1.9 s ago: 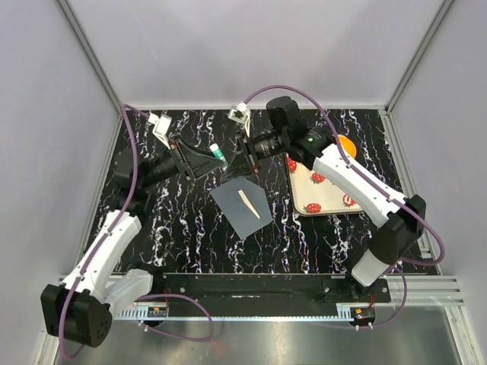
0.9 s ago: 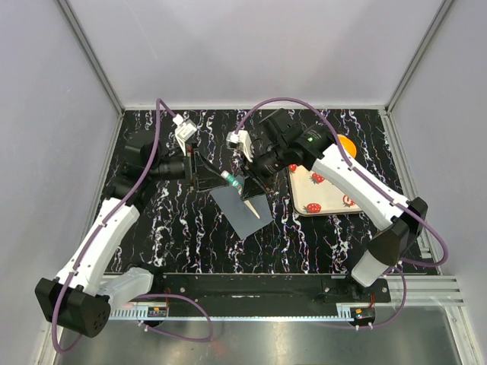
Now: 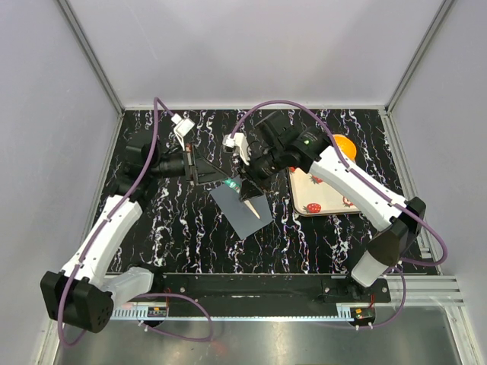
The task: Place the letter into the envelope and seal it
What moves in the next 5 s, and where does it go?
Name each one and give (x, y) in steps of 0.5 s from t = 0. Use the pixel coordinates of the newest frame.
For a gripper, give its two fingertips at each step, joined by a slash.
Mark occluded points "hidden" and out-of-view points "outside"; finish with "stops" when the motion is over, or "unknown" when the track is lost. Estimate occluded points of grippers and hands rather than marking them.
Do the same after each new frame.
green and white glue stick: (231, 183) (217, 164) (191, 155) (190, 154) (190, 153) (189, 153) (189, 153) (194, 161) (215, 189) (216, 194) (217, 198)
robot's left gripper: (226, 174)/(227, 175) (211, 155)/(212, 156) (183, 150)/(184, 149) (182, 148)/(183, 147) (181, 148)/(182, 147) (180, 147)/(182, 147) (180, 148)/(182, 147) (185, 153)/(186, 153) (208, 180)/(209, 182) (214, 190)/(214, 194) (217, 194)/(217, 198)
robot's right gripper: (240, 198)/(241, 195) (252, 214)/(253, 211) (263, 188)/(266, 185) (272, 184)/(275, 182) (275, 187)/(277, 185) (273, 189)/(278, 185) (270, 192)/(282, 182) (267, 168)/(284, 152) (256, 184)/(262, 158) (226, 212)/(226, 188) (220, 215)/(219, 206)

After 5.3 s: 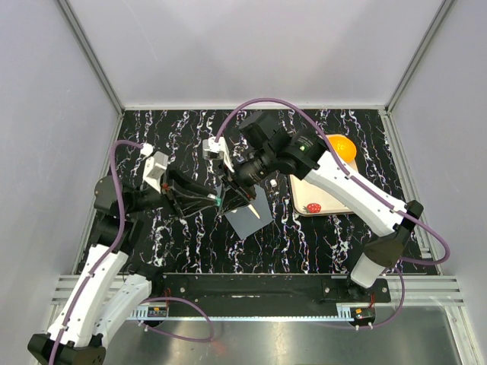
green and white glue stick: (217, 201) (229, 210) (234, 194) hidden hidden hidden (228, 208) (225, 225) hidden hidden hidden
robot's left gripper: (217, 193)/(218, 199) (208, 199)/(210, 224) (216, 186)/(220, 200) (224, 184)/(227, 185) (230, 187)/(231, 187) (229, 191)/(229, 191) (223, 203)/(223, 205) (213, 221)/(212, 226) (207, 194)/(211, 215) (221, 197)/(226, 203) (226, 194)/(227, 194)
robot's right gripper: (220, 211)/(219, 207) (236, 216)/(235, 212) (240, 203)/(241, 199) (242, 188)/(243, 182) (239, 192)/(240, 187) (239, 196)/(239, 191) (233, 210)/(233, 204) (226, 234)/(225, 230) (237, 213)/(237, 209) (238, 196)/(238, 191) (235, 200)/(235, 194)

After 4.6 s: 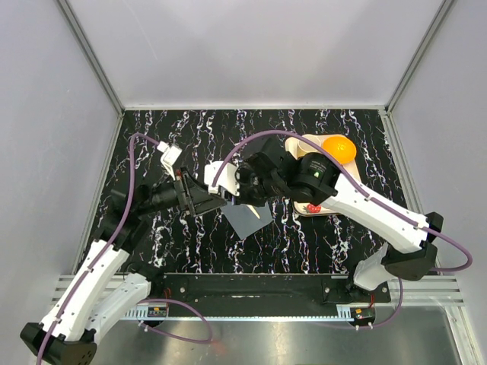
green and white glue stick: hidden hidden hidden (224, 208) (225, 218) (229, 205) hidden hidden hidden (218, 223) (219, 233)
robot's left gripper: (223, 195)/(227, 200) (227, 194)/(227, 194) (226, 195)/(227, 196) (223, 202)/(223, 204) (216, 220)/(215, 224) (201, 188)/(206, 207) (225, 196)/(229, 203) (229, 194)/(230, 195) (227, 199)/(227, 201) (216, 222)/(216, 228) (215, 235)/(215, 237)
robot's right gripper: (236, 199)/(236, 193) (236, 203)/(236, 190) (238, 201)/(238, 194) (235, 207)/(235, 202) (228, 224)/(227, 220) (241, 208)/(241, 204) (239, 193)/(239, 188) (238, 197)/(237, 192) (235, 203)/(235, 198) (224, 230)/(223, 226) (224, 240)/(223, 236)

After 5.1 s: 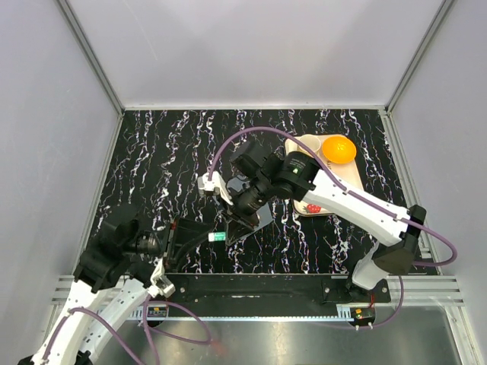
green and white glue stick: (219, 236) (232, 212) (233, 207) (228, 214) (222, 229) (227, 221) (232, 202) (228, 207) (223, 215) (218, 223) (220, 230)
robot's left gripper: (213, 228)/(213, 234) (220, 217)/(222, 233) (228, 207)/(229, 211) (227, 213)/(227, 215) (218, 228)/(218, 230) (216, 223)/(216, 230) (220, 209)/(223, 227) (226, 209)/(226, 216) (227, 210)/(227, 211) (212, 219)/(212, 223) (212, 221)/(212, 233)
robot's right gripper: (227, 240)/(226, 236) (241, 207)/(241, 202) (240, 212)/(239, 207) (238, 217)/(238, 212) (229, 235)/(228, 231) (232, 234)/(232, 231) (237, 203)/(237, 198) (234, 208)/(234, 203) (235, 210)/(234, 205) (221, 223)/(220, 218) (229, 233)/(228, 229)

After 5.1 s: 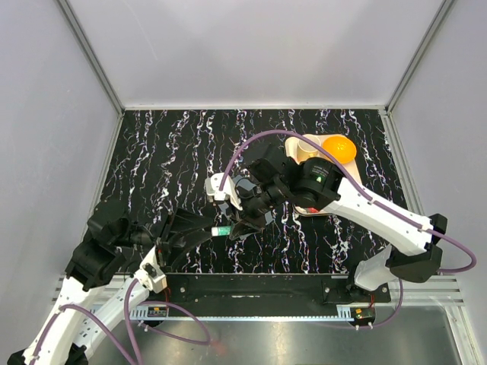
green and white glue stick: (222, 231) (221, 232) (220, 227) (219, 219) (218, 219) (218, 220) (217, 221) (221, 213) (225, 211) (229, 209) hidden
robot's left gripper: (213, 222)/(213, 235) (217, 224)/(216, 235) (220, 226)/(219, 233) (222, 218)/(221, 223) (223, 216)/(222, 223) (227, 213)/(226, 223) (231, 217)/(230, 223) (230, 211)/(230, 217) (227, 211)/(228, 215) (231, 206)/(232, 210) (228, 211)/(229, 215)
robot's right gripper: (230, 235)/(229, 230) (229, 236)/(228, 231) (223, 232)/(222, 228) (225, 227)/(224, 219) (229, 224)/(228, 221) (228, 226)/(228, 223) (228, 227)/(227, 224) (233, 216)/(234, 200) (261, 179)/(274, 172) (264, 200)/(276, 196) (261, 205)/(267, 203)

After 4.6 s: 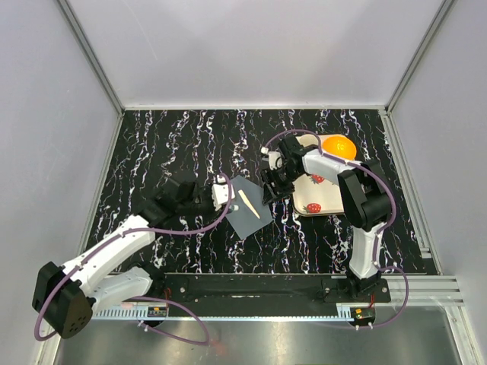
robot's left gripper: (231, 206)/(232, 211) (228, 212)/(229, 216) (230, 208)/(231, 212) (236, 202)/(237, 205) (243, 206)/(244, 210) (236, 199)/(237, 202) (241, 206)/(242, 209) (242, 204)/(243, 208) (234, 197)/(235, 201) (238, 203)/(239, 207) (244, 208)/(244, 212)
robot's right gripper: (264, 204)/(274, 200) (261, 205)/(266, 204) stops

